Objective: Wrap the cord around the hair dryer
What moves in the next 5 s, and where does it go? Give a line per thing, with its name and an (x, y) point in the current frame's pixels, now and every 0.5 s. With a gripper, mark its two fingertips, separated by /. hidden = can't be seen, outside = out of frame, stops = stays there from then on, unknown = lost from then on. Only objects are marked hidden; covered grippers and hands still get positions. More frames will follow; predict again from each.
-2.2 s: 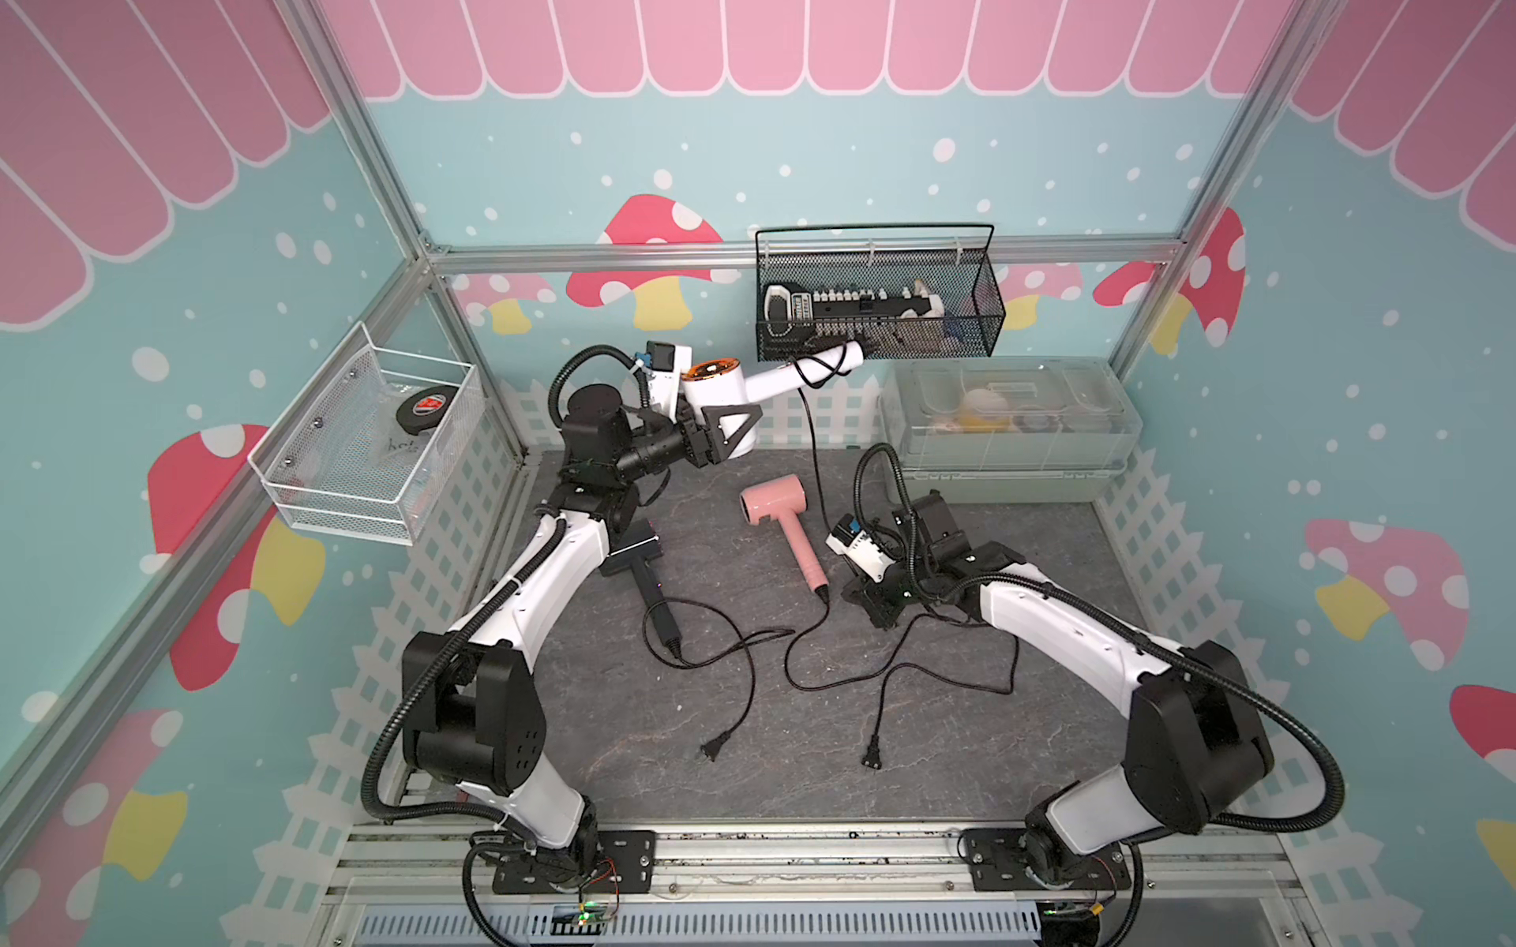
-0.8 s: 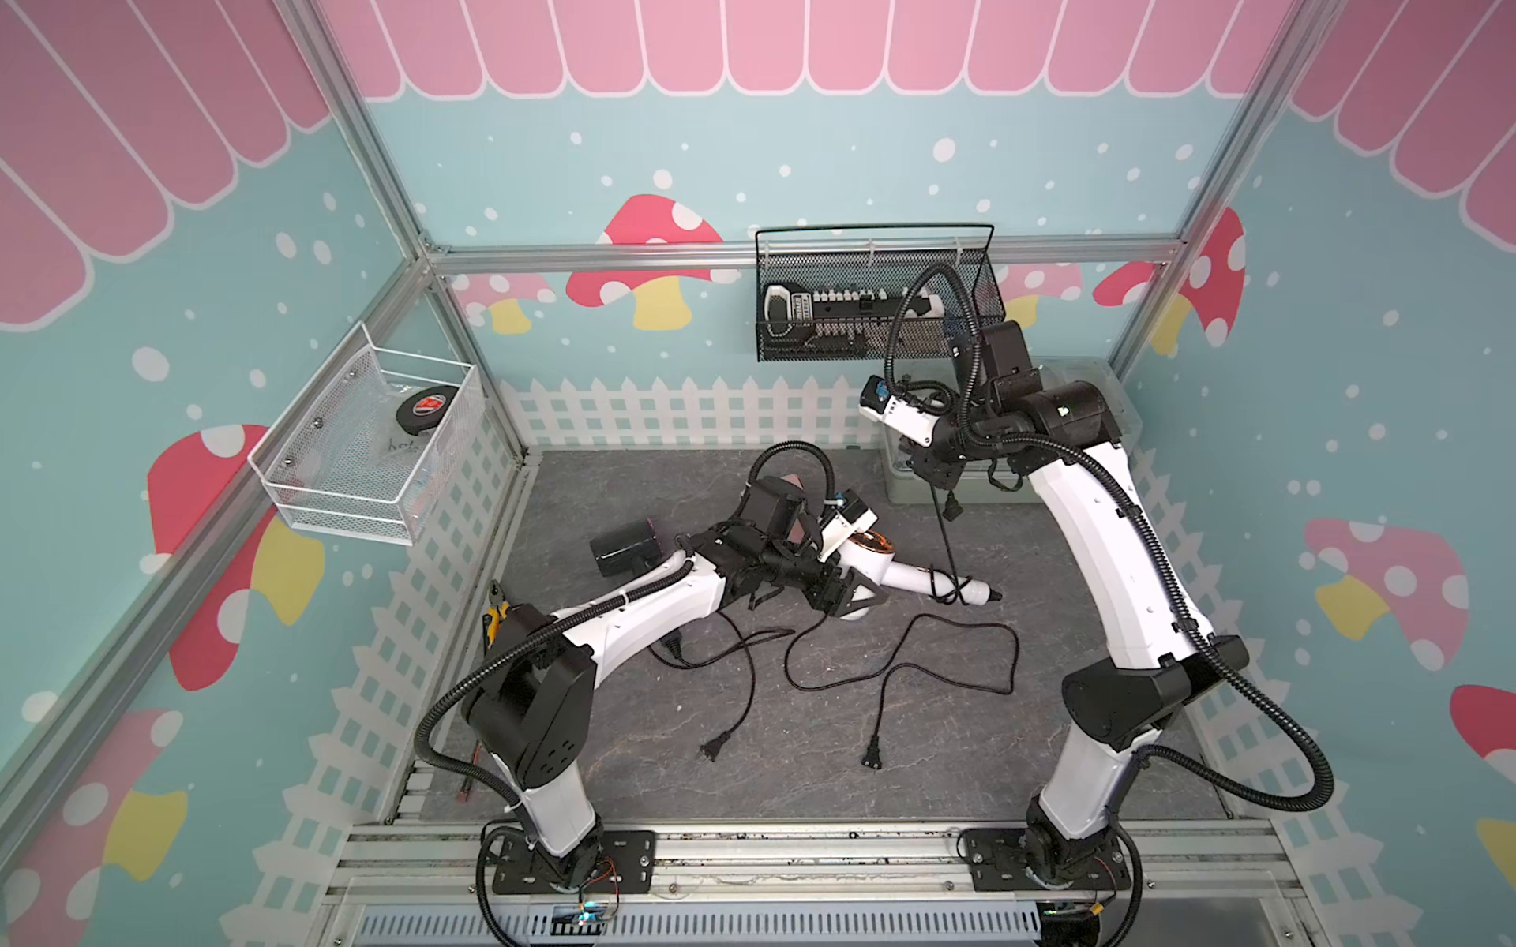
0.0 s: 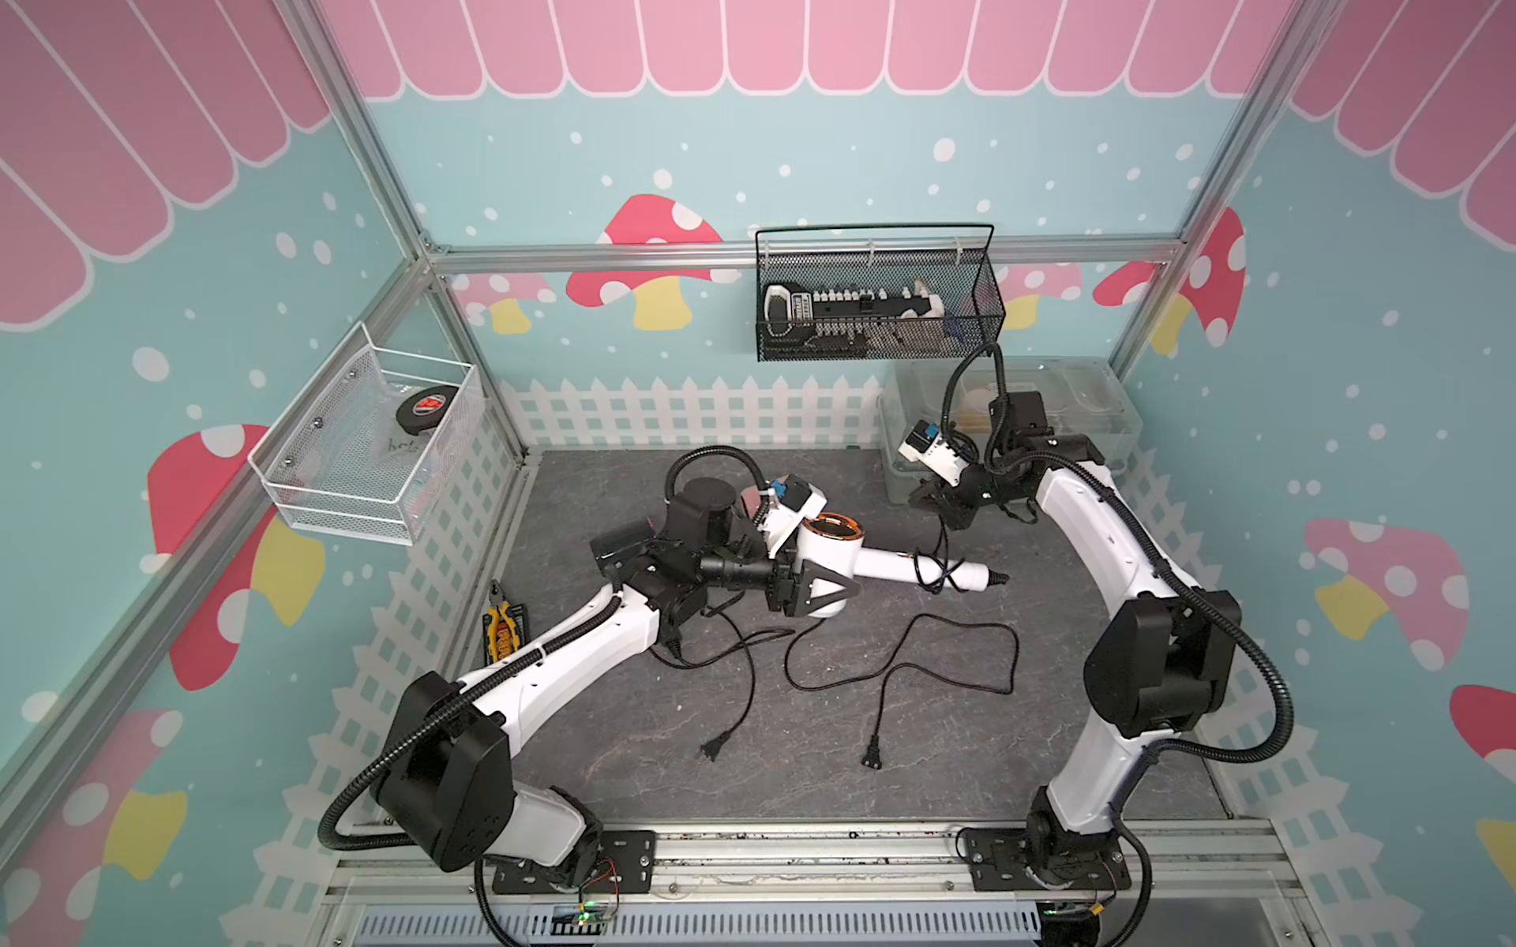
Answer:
white hair dryer with black cord: (867, 563) (827, 537) (807, 530) (801, 528) (801, 528) (801, 528) (853, 582) (850, 552) (769, 475) (768, 443) (819, 529)
left gripper: (853, 592)/(850, 568) (817, 563)/(812, 545) (799, 556)/(795, 537) (793, 554)/(789, 535) (796, 551)/(790, 532) (801, 545)/(793, 526) (829, 604)/(831, 578) (829, 582)/(827, 559) (763, 499)/(752, 483) (763, 464)/(751, 453) (809, 548)/(808, 525)
right gripper: (929, 509)/(936, 502) (943, 504)/(945, 495) (959, 504)/(961, 495) (952, 509)/(955, 500) (937, 490)/(940, 481) (898, 443)/(902, 433) (872, 424)/(879, 417) (893, 471)/(898, 464) (894, 518)/(897, 509) (855, 566)/(860, 559) (866, 497)/(873, 488)

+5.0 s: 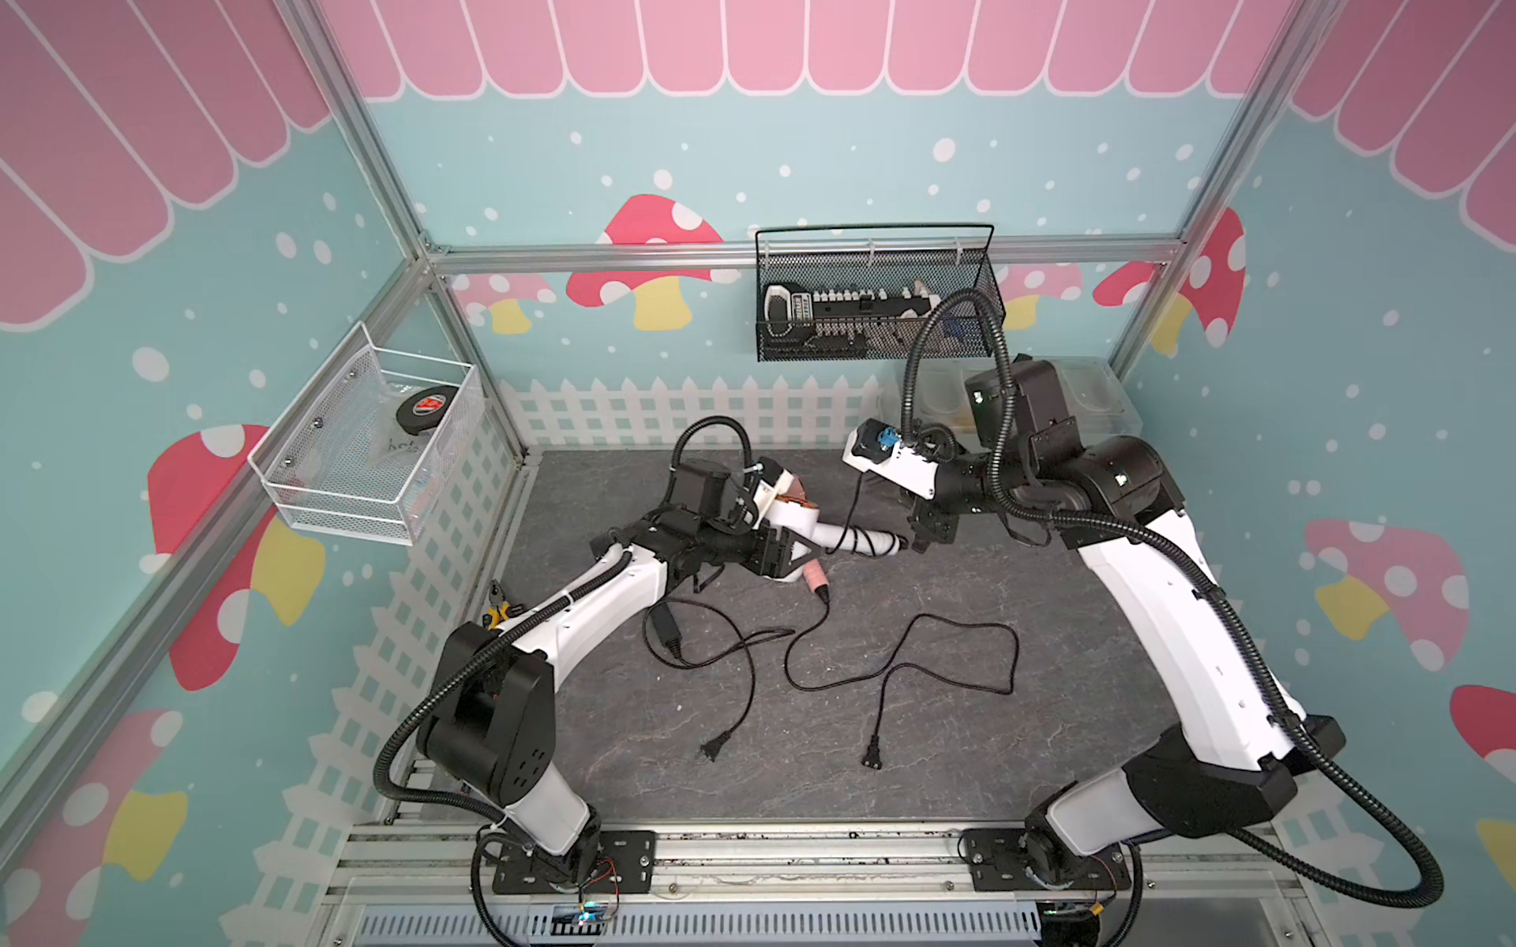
white hair dryer with black cord: (822, 535) (857, 592) (824, 535) (777, 459) (775, 433) (767, 419) (764, 434) (786, 492) (840, 551) (846, 542) (814, 504)
left gripper: (812, 554)/(812, 530) (836, 613)/(843, 585) (812, 559)/(808, 540) (772, 481)/(760, 466) (772, 450)/(758, 438) (763, 438)/(748, 427) (763, 454)/(750, 442) (790, 513)/(782, 493) (827, 575)/(828, 550) (832, 564)/(829, 544) (804, 512)/(795, 496)
right gripper: (867, 492)/(874, 483) (893, 462)/(900, 455) (902, 495)/(907, 488) (874, 549)/(879, 540) (855, 566)/(860, 558) (855, 591)/(860, 584) (855, 587)/(862, 580) (861, 535)/(868, 528) (870, 492)/(877, 485) (883, 511)/(890, 504) (881, 540)/(886, 531)

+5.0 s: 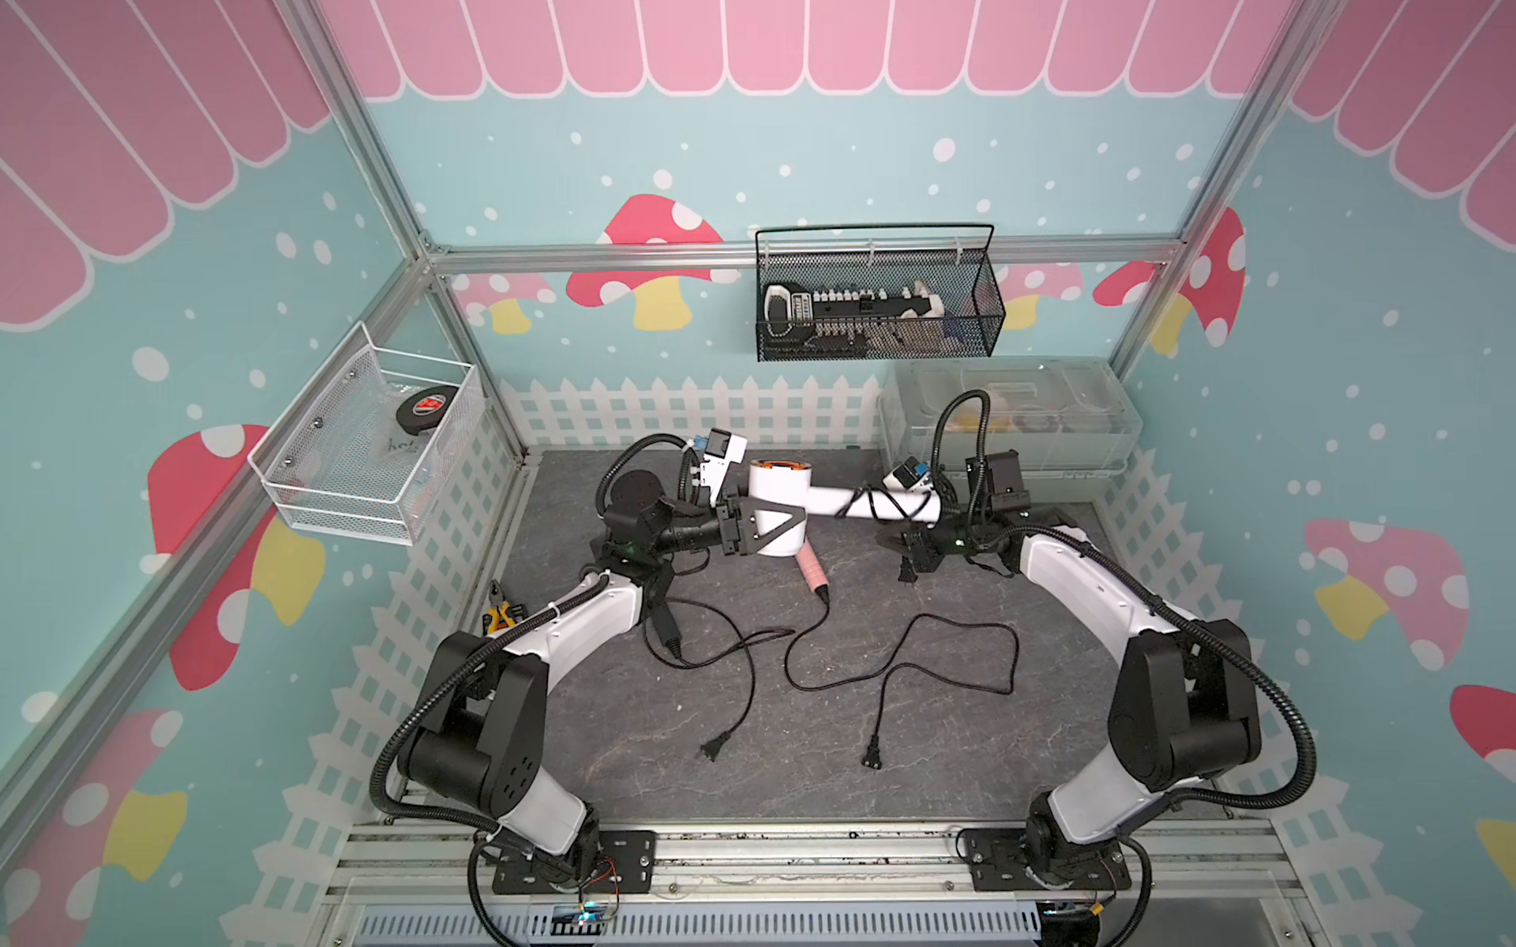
white hair dryer with black cord: (815, 507) (796, 473) (796, 479) (806, 515) (842, 569) (853, 576) (855, 578) (861, 574) (847, 571) (835, 559) (828, 550)
left gripper: (805, 514)/(796, 497) (789, 485)/(777, 473) (792, 492)/(781, 478) (811, 531)/(805, 509) (831, 585)/(835, 559) (841, 585)/(844, 559) (841, 587)/(846, 561) (843, 581)/(846, 555) (834, 580)/(834, 554) (825, 570)/(823, 544) (822, 560)/(820, 536)
right gripper: (881, 540)/(886, 530) (876, 547)/(881, 537) (876, 571)/(882, 563) (875, 563)/(882, 555) (865, 529)/(872, 522) (852, 552)/(860, 547) (848, 554)/(865, 563) (868, 548)/(890, 561) (893, 530)/(926, 550) (903, 559)/(937, 582) (892, 573)/(925, 600)

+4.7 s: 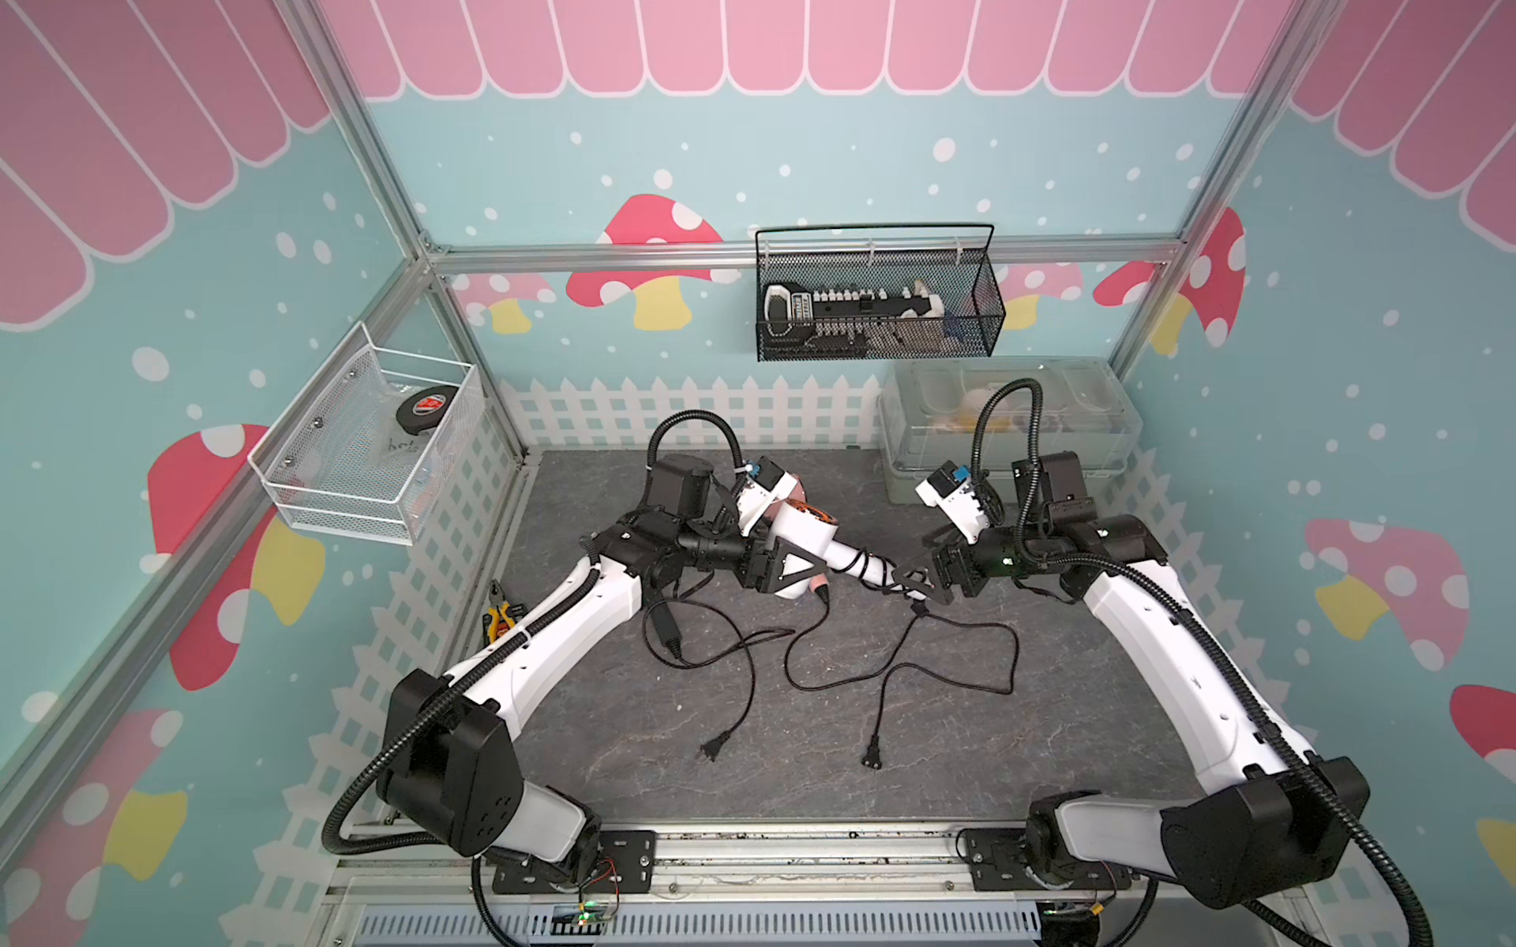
right gripper: (905, 573)/(938, 597) (887, 574)/(920, 601) (879, 581)/(909, 599) (871, 588)/(898, 597) (870, 593)/(895, 598) (872, 604)/(893, 604) (872, 601)/(891, 604) (872, 600)/(891, 602) (872, 594)/(891, 597) (879, 580)/(895, 585) (884, 568)/(898, 575)

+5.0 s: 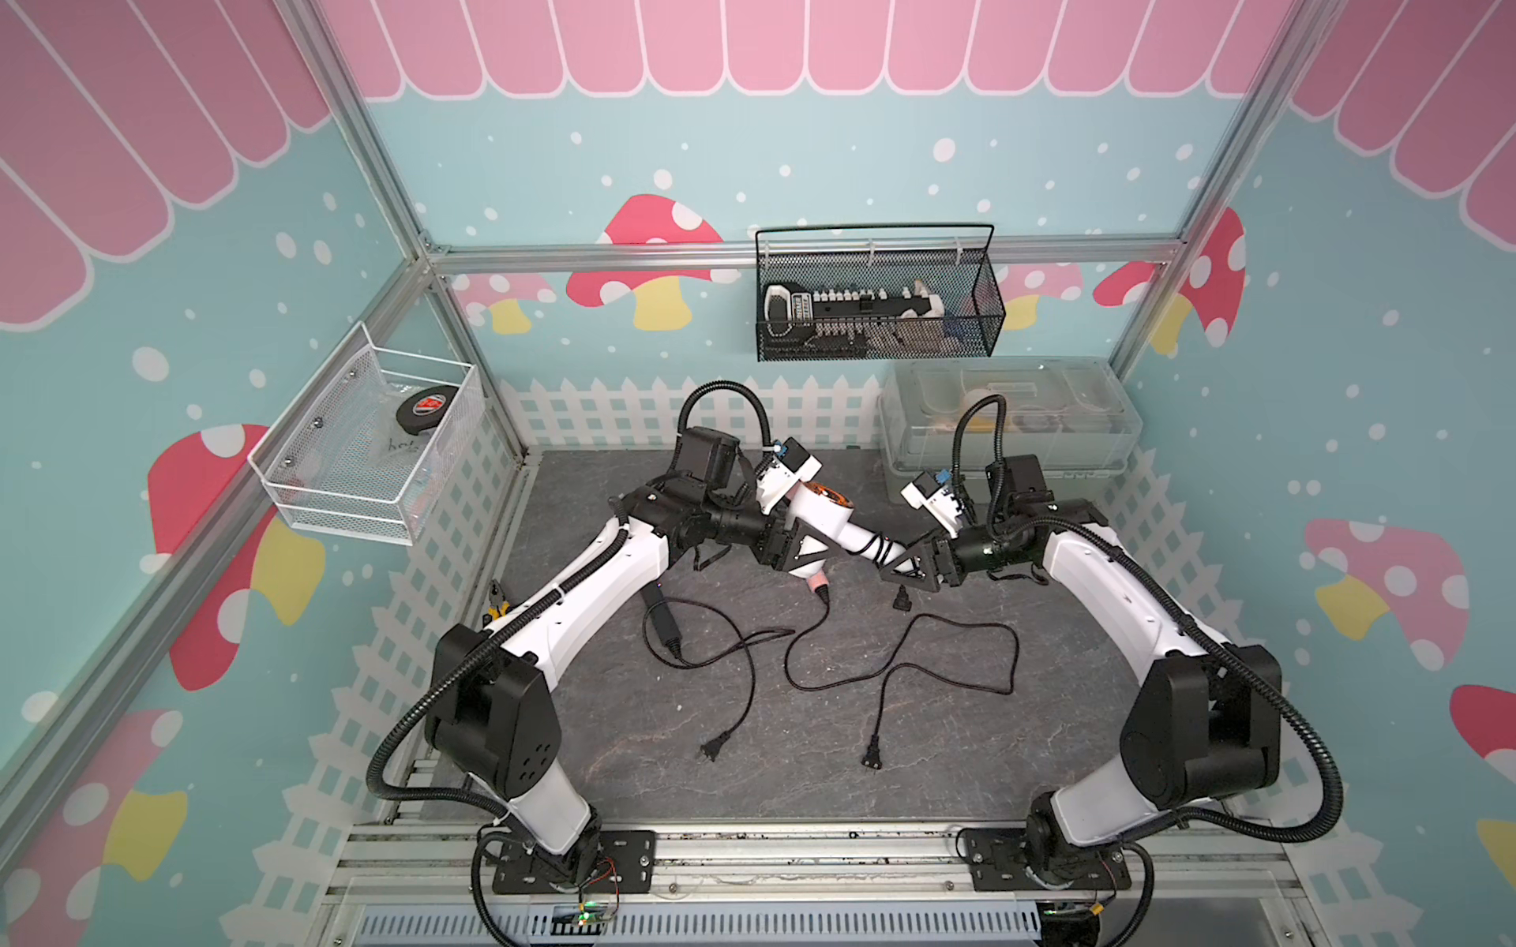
white hair dryer with black cord: (838, 533) (844, 539) (849, 545) (849, 546) (843, 539) (841, 535) (844, 540) (849, 541) (857, 539) (875, 540) (867, 522)
left gripper: (836, 552)/(836, 526) (838, 555)/(840, 529) (840, 559)/(843, 533) (838, 558)/(842, 532) (834, 550)/(836, 524) (834, 547)/(836, 521) (834, 554)/(838, 526) (836, 547)/(842, 516) (833, 534)/(846, 502) (806, 519)/(842, 492) (800, 527)/(831, 499)
right gripper: (884, 568)/(898, 575) (888, 573)/(907, 585) (893, 577)/(916, 595) (897, 579)/(923, 601) (899, 578)/(924, 600) (890, 578)/(913, 602) (871, 570)/(887, 599) (866, 571)/(878, 600) (868, 571)/(876, 599) (878, 560)/(883, 586) (867, 540)/(871, 561)

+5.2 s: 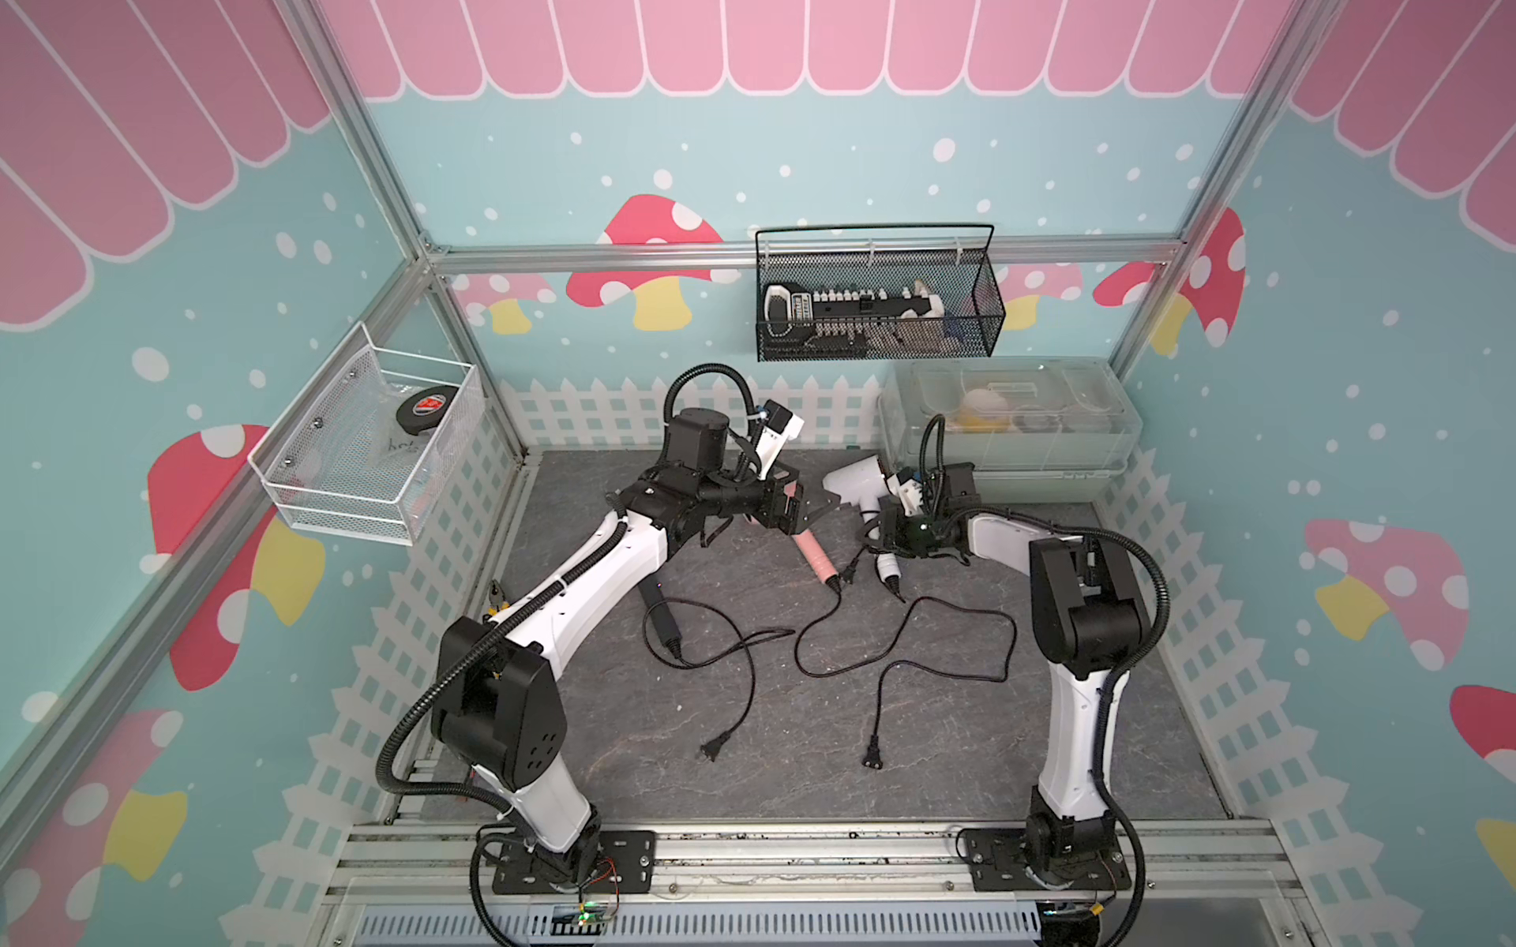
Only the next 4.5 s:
left gripper: (801, 530)/(831, 504) (796, 540)/(831, 511) (793, 541)/(829, 515) (785, 552)/(814, 523) (763, 570)/(783, 538) (734, 568)/(751, 533) (732, 568)/(749, 533) (732, 568)/(749, 533) (726, 566)/(743, 531) (717, 551)/(730, 515)
right gripper: (865, 528)/(867, 547) (857, 528)/(860, 547) (864, 527)/(866, 551) (867, 533)/(872, 561) (837, 540)/(852, 565) (793, 531)/(812, 554) (792, 536)/(810, 556) (789, 537)/(808, 554) (793, 537)/(810, 552) (816, 545)/(833, 559)

